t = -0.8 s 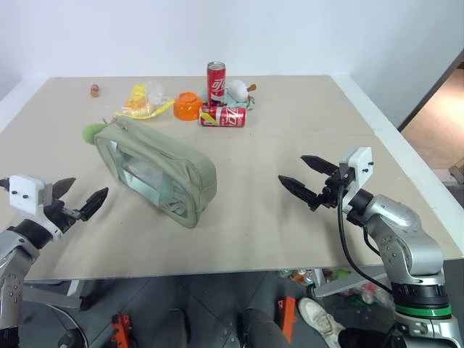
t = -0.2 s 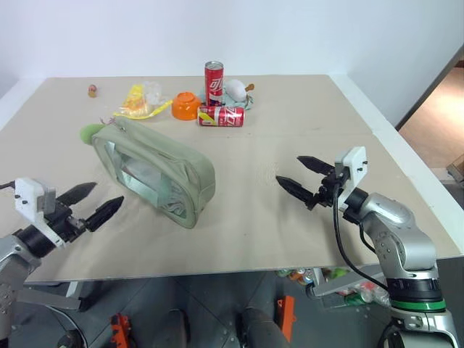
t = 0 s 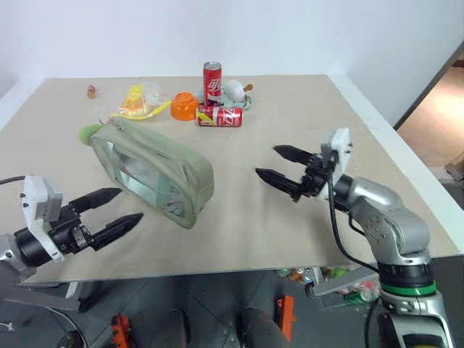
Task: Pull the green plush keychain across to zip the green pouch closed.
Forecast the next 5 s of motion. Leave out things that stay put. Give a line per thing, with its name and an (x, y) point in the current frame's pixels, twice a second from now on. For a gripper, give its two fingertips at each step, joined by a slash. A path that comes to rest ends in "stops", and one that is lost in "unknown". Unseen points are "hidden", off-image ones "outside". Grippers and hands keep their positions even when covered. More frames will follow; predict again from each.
green pouch with clear window: (155, 171) (155, 171) (154, 171) (179, 167) (191, 166) (191, 166) (191, 166) (206, 167) (229, 169) stops
green plush keychain: (95, 134) (95, 134) (95, 133) (120, 133) (132, 134) (132, 135) (130, 136) (145, 146) (164, 160) (159, 159) (163, 161)
left gripper: (122, 189)/(144, 213) (153, 194)/(172, 223) (157, 191)/(175, 220) (164, 187)/(182, 216) (169, 185)/(187, 214) (173, 181)/(189, 211) (175, 178)/(190, 209) (175, 180)/(190, 211) (169, 174)/(185, 203) (154, 160)/(175, 185) (146, 162)/(170, 184)
right gripper: (273, 147)/(255, 169) (215, 149)/(199, 170) (207, 163)/(201, 168) (235, 153)/(229, 159) (267, 115)/(256, 136) (263, 123)/(246, 150) (242, 163)/(229, 178) (260, 168)/(254, 173) (292, 160)/(285, 166) (290, 162)/(283, 168) (288, 159)/(281, 165)

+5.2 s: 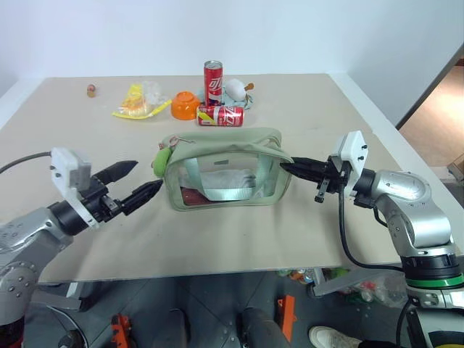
green pouch with clear window: (225, 169) (225, 169) (225, 169) (226, 169) (226, 170) (228, 170) (231, 170) (233, 170) (233, 170) (237, 166) (236, 163)
green plush keychain: (162, 161) (161, 158) (173, 152) (195, 146) (217, 140) (223, 139) (225, 140) (228, 140) (229, 134) (274, 109) (331, 128)
left gripper: (138, 162)/(163, 181) (158, 163)/(163, 168) (168, 156)/(172, 166) (179, 146)/(187, 168) (191, 137)/(203, 170) (180, 138)/(194, 166) (183, 148)/(192, 162) (186, 155)/(191, 159) (186, 155)/(192, 159) (187, 151)/(193, 154) (186, 148)/(191, 151)
right gripper: (287, 158)/(280, 164) (287, 159)/(280, 165) (287, 159)/(280, 166) (287, 160)/(280, 167) (287, 161)/(281, 167) (274, 146)/(266, 163) (252, 122)/(242, 156) (226, 111)/(215, 156) (234, 135)/(228, 142) (280, 105)/(273, 113) (335, 123)/(329, 128)

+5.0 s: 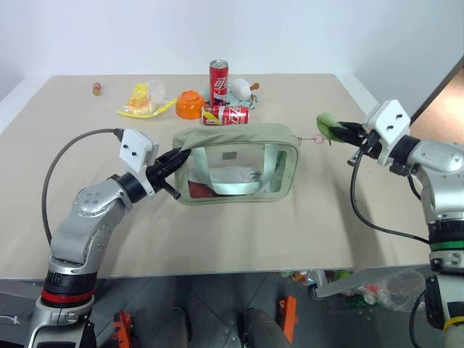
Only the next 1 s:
green plush keychain: (331, 128) (299, 181) (297, 193)
left gripper: (186, 148)/(191, 151) (186, 150)/(191, 154) (160, 141)/(185, 152)
right gripper: (335, 123)/(329, 128) (297, 172)/(293, 178) (327, 128)/(299, 146)

